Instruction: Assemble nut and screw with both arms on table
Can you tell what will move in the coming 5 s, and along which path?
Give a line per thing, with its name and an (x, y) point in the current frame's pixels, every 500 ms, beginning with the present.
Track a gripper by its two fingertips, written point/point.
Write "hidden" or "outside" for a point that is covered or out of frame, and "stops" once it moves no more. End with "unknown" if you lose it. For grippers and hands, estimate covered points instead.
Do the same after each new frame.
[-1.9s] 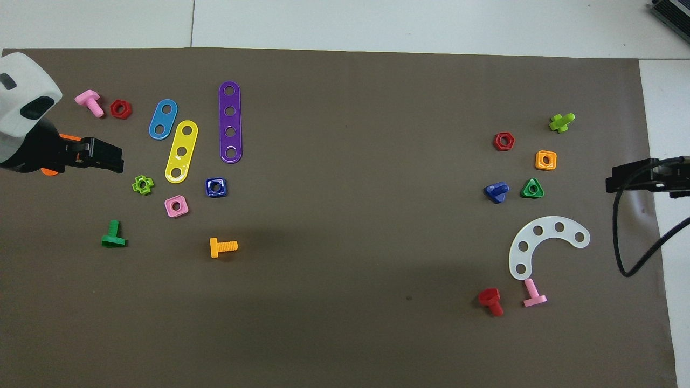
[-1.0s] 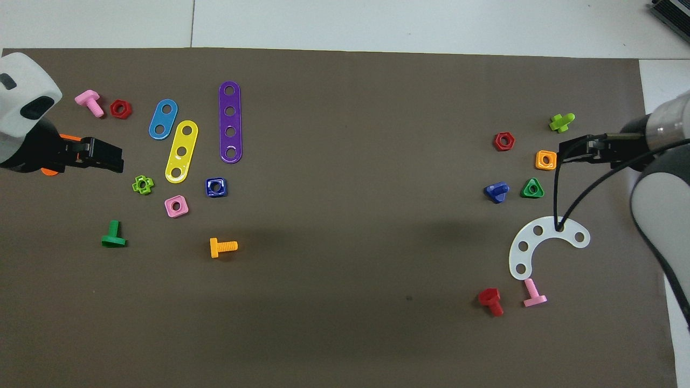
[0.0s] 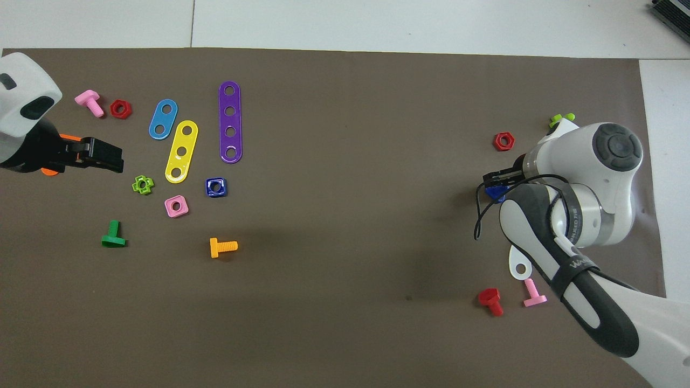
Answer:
blue triangular-head screw: (497, 192) (497, 192) (499, 193) (502, 181) (429, 173) (370, 176) hidden hidden (347, 184) stops
robot's left gripper: (116, 165)/(61, 165) (116, 165)/(61, 165) (116, 165)/(61, 165) (116, 165)/(61, 165) (119, 162)/(63, 162) (157, 162)/(106, 165) (195, 157)/(153, 161) (225, 169)/(190, 175) (228, 179)/(196, 182) (227, 184)/(201, 187) (225, 185)/(205, 187)
robot's right gripper: (517, 176)/(489, 181) (516, 185)/(499, 189) (511, 187)/(501, 189) (511, 179)/(503, 180) (442, 163)/(433, 162) (373, 173)/(364, 171) (351, 185)/(344, 184) (357, 185)/(342, 182) (412, 151)/(372, 138) (569, 142)/(520, 128) (653, 189)/(599, 178)

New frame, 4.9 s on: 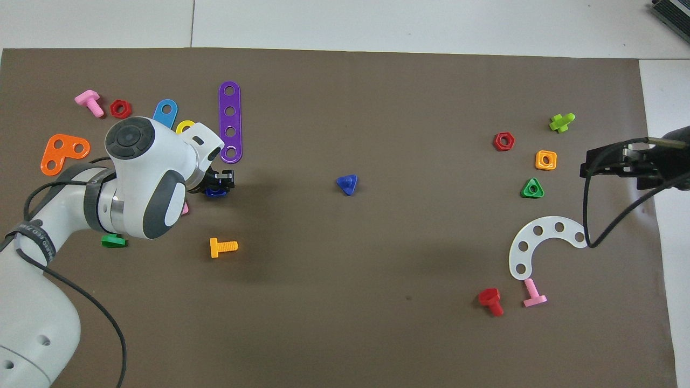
blue square nut: (217, 188) (218, 185) (253, 168) (302, 156) hidden hidden hidden hidden hidden (346, 189) (346, 189)
robot's left gripper: (225, 185)/(203, 187) (223, 183)/(205, 185) (248, 161)/(229, 161) (316, 153)/(296, 151) (352, 161)/(332, 158) (359, 178)/(340, 174) (357, 183)/(338, 180) (356, 187)/(337, 184) (355, 187)/(335, 184) (362, 181)/(324, 176) (288, 130)/(248, 134)
robot's right gripper: (636, 181)/(582, 170) (685, 187)/(628, 175) stops

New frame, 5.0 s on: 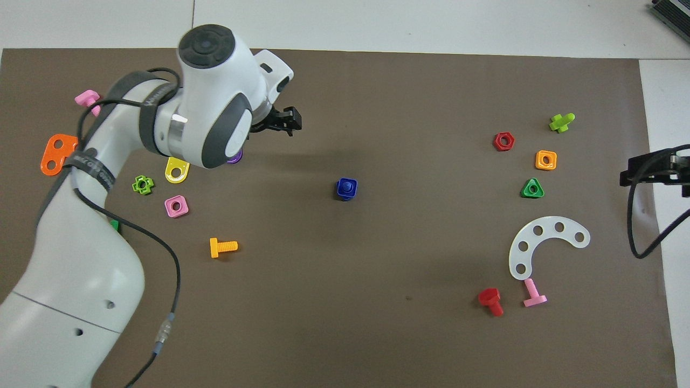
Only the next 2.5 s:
robot's left gripper: (287, 129)/(246, 133) (183, 114)/(138, 115) (157, 141)/(107, 142) (127, 151)/(68, 152) (129, 152)/(70, 153) (131, 154)/(73, 155)

